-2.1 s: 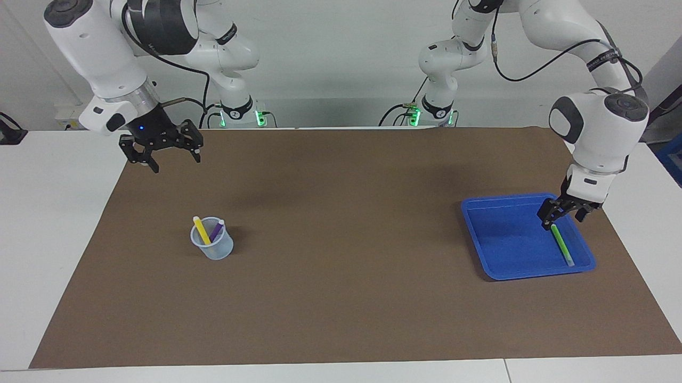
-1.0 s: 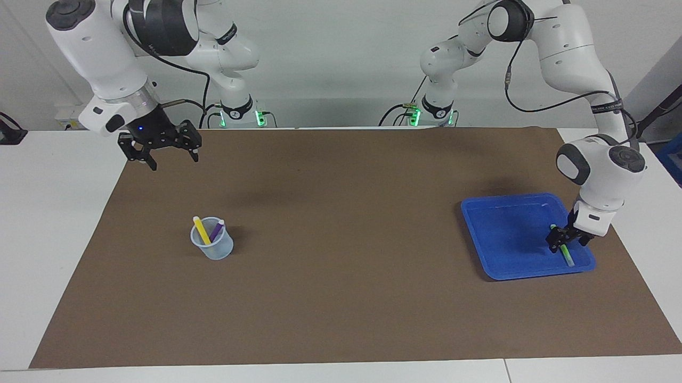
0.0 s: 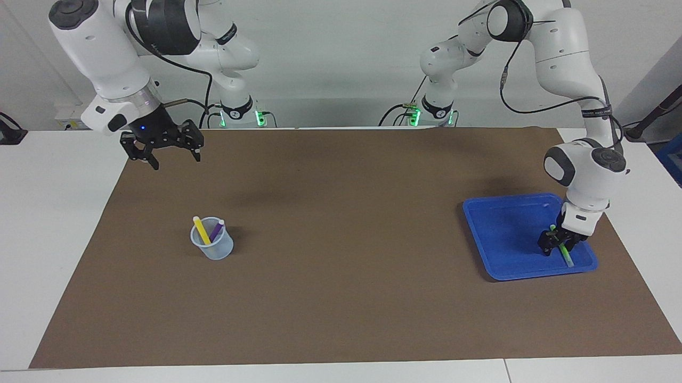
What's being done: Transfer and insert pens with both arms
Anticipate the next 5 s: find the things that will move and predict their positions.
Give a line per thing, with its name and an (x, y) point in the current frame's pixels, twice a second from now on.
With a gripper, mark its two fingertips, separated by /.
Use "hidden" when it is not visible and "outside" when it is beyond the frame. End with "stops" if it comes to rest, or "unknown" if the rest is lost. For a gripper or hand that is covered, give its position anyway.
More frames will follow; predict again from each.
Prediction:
green pen: (562, 246) (554, 246) (546, 246) (542, 245) (535, 236) (497, 238) (478, 240) (460, 240) (417, 233) (362, 223) (340, 214)
robot's left gripper: (548, 255)/(569, 250) (557, 253)/(562, 252) (552, 254)/(556, 252) (548, 253)/(551, 250) (540, 244)/(542, 241) (503, 246)/(504, 242) (486, 246)/(485, 241) (472, 246)/(469, 240) (424, 244)/(421, 239) (368, 230)/(367, 226) (343, 221)/(342, 216)
robot's right gripper: (158, 167)/(197, 159) (159, 166)/(198, 159) (159, 166)/(198, 158) (161, 166)/(199, 158) (164, 165)/(202, 159) (184, 166)/(216, 155) (212, 176)/(239, 161) (269, 188)/(293, 171) (293, 199)/(317, 184) (305, 202)/(329, 185) (296, 200)/(322, 182)

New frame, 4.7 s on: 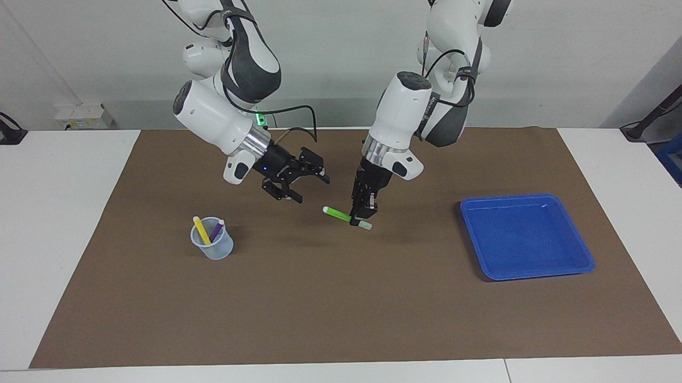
green pen: (347, 218) (335, 212) (325, 207) (322, 205) (322, 206) (322, 206) (318, 208) (287, 209) (238, 198) (200, 193) (196, 204)
robot's left gripper: (354, 226)/(353, 221) (338, 219)/(338, 214) (331, 215)/(331, 211) (328, 214)/(327, 210) (327, 215)/(327, 211) (327, 215)/(327, 211) (332, 221)/(330, 203) (389, 238)/(381, 216) (455, 253)/(446, 229) (484, 248)/(483, 224) (501, 239)/(510, 217)
robot's right gripper: (302, 200)/(328, 182) (296, 201)/(321, 183) (303, 201)/(319, 190) (305, 202)/(318, 193) (308, 200)/(315, 195) (308, 200)/(315, 195) (305, 201)/(311, 197) (275, 203)/(282, 199) (221, 187)/(229, 184) (188, 183)/(196, 181) (184, 194)/(192, 192)

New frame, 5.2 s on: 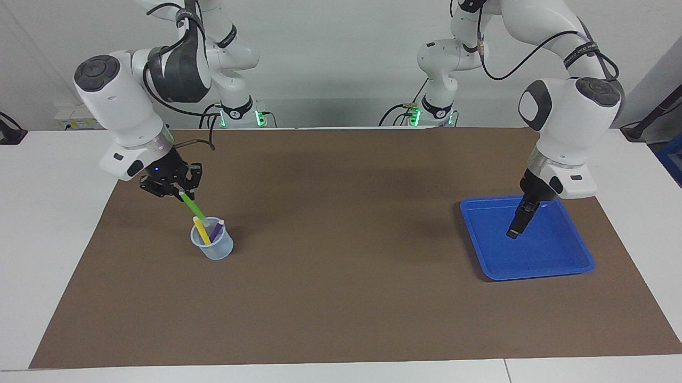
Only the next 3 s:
green pen: (195, 210) (196, 225) (198, 232) (202, 237) stops
robot's left gripper: (514, 236)/(524, 214) (518, 191)/(542, 176) (508, 163)/(538, 152) (501, 152)/(531, 143) (497, 150)/(528, 141) (498, 145)/(530, 138) (503, 144)/(537, 139)
robot's right gripper: (183, 200)/(192, 198) (184, 215)/(193, 213) (185, 222)/(193, 220) (188, 226)/(196, 224) (181, 226)/(207, 222) (171, 215)/(207, 210) (153, 171)/(192, 166)

